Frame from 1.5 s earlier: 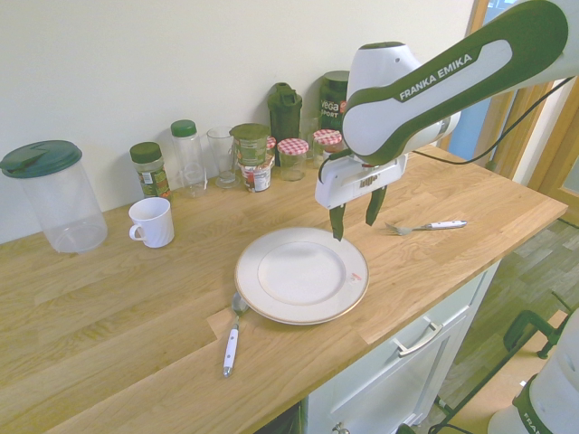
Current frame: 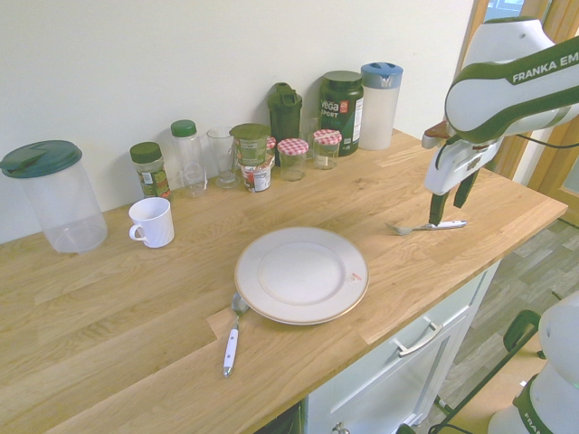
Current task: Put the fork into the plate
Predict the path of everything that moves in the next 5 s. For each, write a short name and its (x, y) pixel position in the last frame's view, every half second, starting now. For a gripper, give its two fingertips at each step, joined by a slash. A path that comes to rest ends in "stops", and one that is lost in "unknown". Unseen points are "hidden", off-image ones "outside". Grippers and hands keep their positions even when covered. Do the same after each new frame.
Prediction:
fork with white handle: (428, 227) (428, 227) (428, 227) (428, 227) (428, 227) (428, 227) (427, 225) (425, 221) (422, 217) (423, 211) (418, 198)
robot gripper: (434, 226)/(458, 207) (436, 229)/(455, 207) (439, 232)/(452, 207) (440, 235)/(449, 207) (438, 232)/(447, 207) (435, 233)/(444, 209) (434, 232)/(442, 211) (433, 229)/(439, 214) (432, 226)/(436, 217) (432, 221)/(435, 214) (430, 207)/(432, 200)

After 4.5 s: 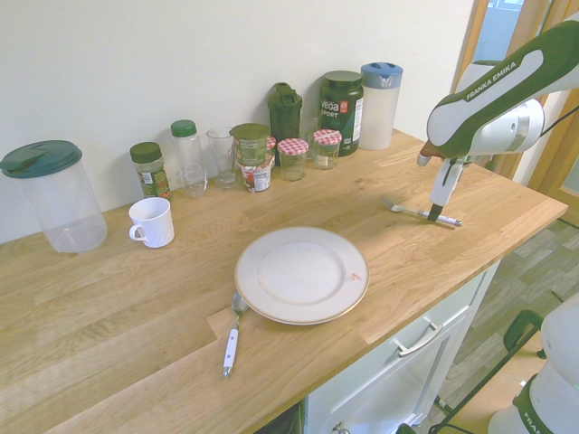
fork with white handle: (422, 212) (421, 198) (378, 191) (339, 204) (302, 222) (274, 242) (277, 251) (275, 257) (278, 258) (282, 259) (284, 261)
robot gripper: (432, 222)/(434, 215) (432, 207)/(435, 201) (391, 200)/(394, 193) (354, 209)/(355, 202) (317, 226)/(318, 219) (290, 245)/(290, 237) (292, 256)/(292, 247) (291, 264)/(291, 255) (294, 265)/(294, 257) (297, 267)/(297, 258) (298, 272)/(299, 256)

